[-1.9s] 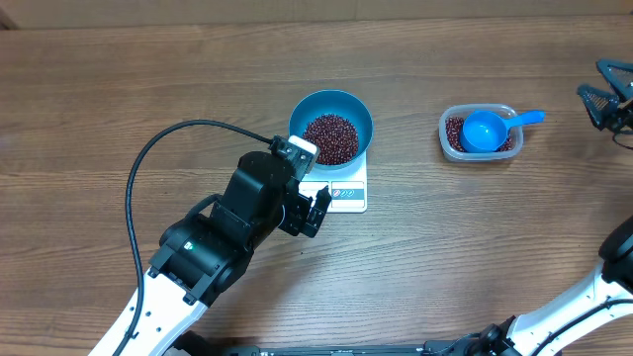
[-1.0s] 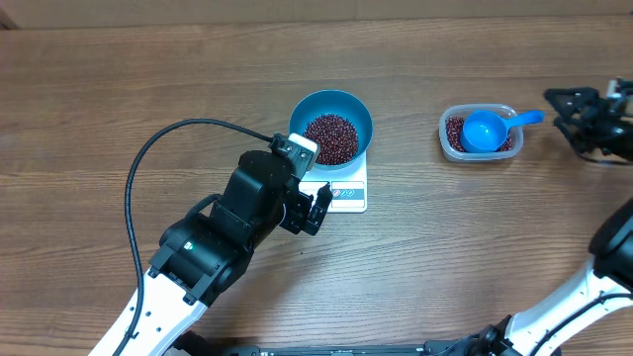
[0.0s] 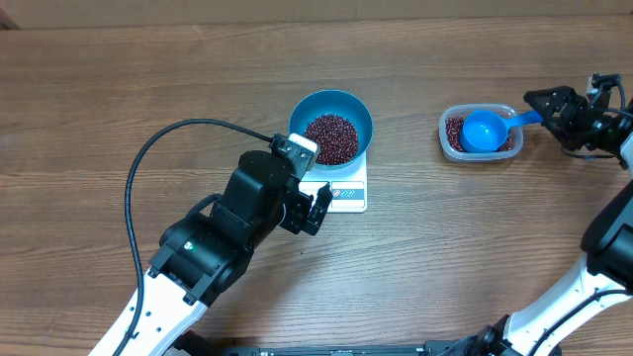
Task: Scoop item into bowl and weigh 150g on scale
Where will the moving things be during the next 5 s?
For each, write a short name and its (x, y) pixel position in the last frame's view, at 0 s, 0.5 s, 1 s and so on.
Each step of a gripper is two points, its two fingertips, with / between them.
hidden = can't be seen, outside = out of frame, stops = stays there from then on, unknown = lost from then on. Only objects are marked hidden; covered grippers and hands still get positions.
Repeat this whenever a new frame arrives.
blue measuring scoop: (492, 130) (492, 130) (489, 129) (487, 128) (486, 127) (485, 127) (481, 127) (479, 130) (478, 132) (479, 134) (483, 133)
robot's right gripper: (527, 97)/(544, 118) (525, 96)/(537, 115) (527, 100)/(533, 110) (526, 103)/(529, 111) (524, 103)/(527, 109) (525, 105)/(525, 105) (523, 108)/(523, 108) (523, 131)/(524, 131) (520, 150)/(520, 150) (512, 163)/(512, 163) (510, 153)/(519, 168)

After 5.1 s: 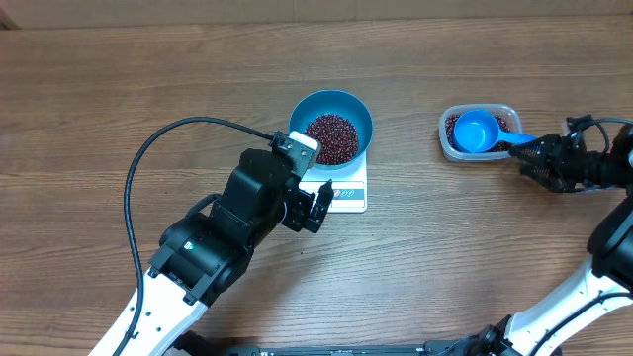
robot's right gripper: (512, 153)/(521, 168) (523, 137)/(539, 156) (527, 123)/(536, 138) (518, 120)/(524, 135) (519, 124)/(523, 139) (519, 123)/(523, 139) (527, 125)/(531, 142) (531, 127)/(533, 145) (531, 126)/(530, 143) (512, 122)/(513, 136) (511, 124)/(512, 134)

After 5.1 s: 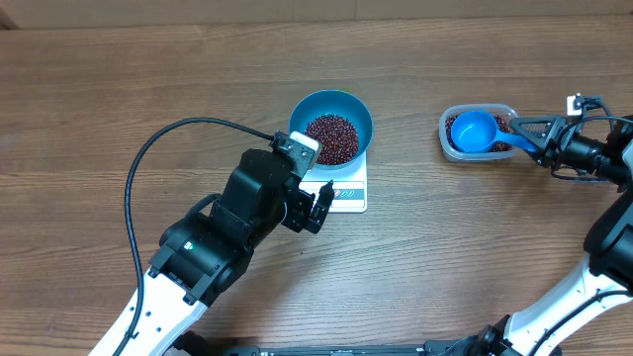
blue measuring scoop: (482, 134) (482, 134) (482, 134) (481, 133) (480, 132) (478, 132) (479, 131) (485, 128) (501, 117) (487, 119) (494, 121)
robot's right gripper: (511, 125)/(511, 135) (509, 130)/(511, 139) (509, 133)/(511, 139) (509, 137)/(509, 137) (509, 137)/(510, 138) (499, 137)/(501, 139) (498, 138)/(498, 138) (507, 131)/(507, 131) (524, 118)/(524, 118) (499, 115)/(499, 115) (505, 108)/(505, 108)

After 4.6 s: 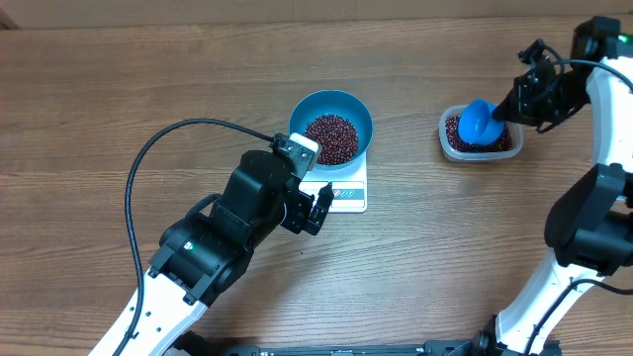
blue measuring scoop: (484, 121) (497, 121) (504, 121) (503, 124) (490, 129) (481, 129) (487, 127) (492, 126) (495, 125) (483, 119) (438, 111)
robot's right gripper: (496, 116)/(496, 116) (505, 107)/(505, 107) (493, 103)/(493, 103) (495, 111)/(495, 111) (480, 117)/(480, 117) (466, 116)/(466, 116) (485, 112)/(485, 112) (507, 113)/(507, 113) (513, 113)/(513, 113) (510, 105)/(510, 105) (452, 97)/(452, 97)

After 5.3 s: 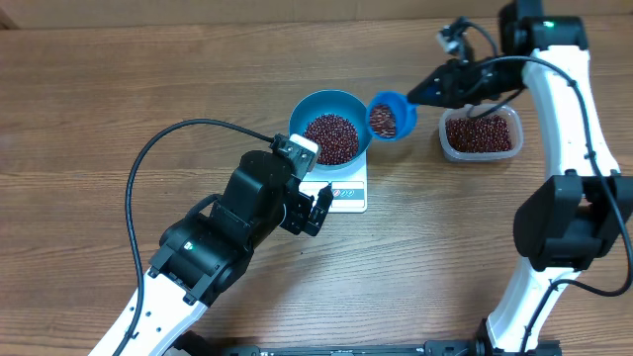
blue measuring scoop: (395, 114) (360, 112) (341, 112) (339, 115) (338, 113) (344, 104) (345, 102) (342, 103) (339, 105) (389, 114) (439, 123)
robot's right gripper: (410, 98)/(410, 98) (371, 99)/(371, 99) (346, 96)/(346, 96) (340, 102)/(340, 102) (340, 104)/(340, 104) (346, 93)/(346, 93) (335, 102)/(335, 102) (339, 100)/(339, 100) (334, 96)/(334, 96) (438, 59)/(438, 59) (476, 88)/(476, 88)

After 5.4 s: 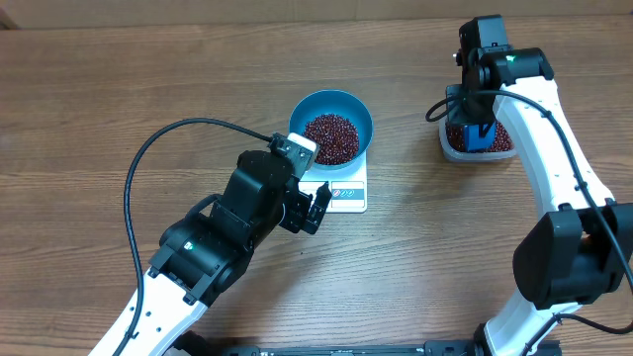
blue measuring scoop: (479, 131) (488, 133) (485, 136) (479, 135) (479, 133) (480, 130) (484, 129) (490, 105) (450, 95) (390, 95) (361, 99)
robot's right gripper: (471, 113)/(471, 113) (481, 117)/(481, 117) (475, 123)/(475, 123) (459, 129)/(459, 129) (479, 130)/(479, 130) (491, 129)/(491, 129) (497, 128)/(497, 128) (508, 101)/(508, 101) (469, 93)/(469, 93) (395, 94)/(395, 94) (368, 95)/(368, 95)

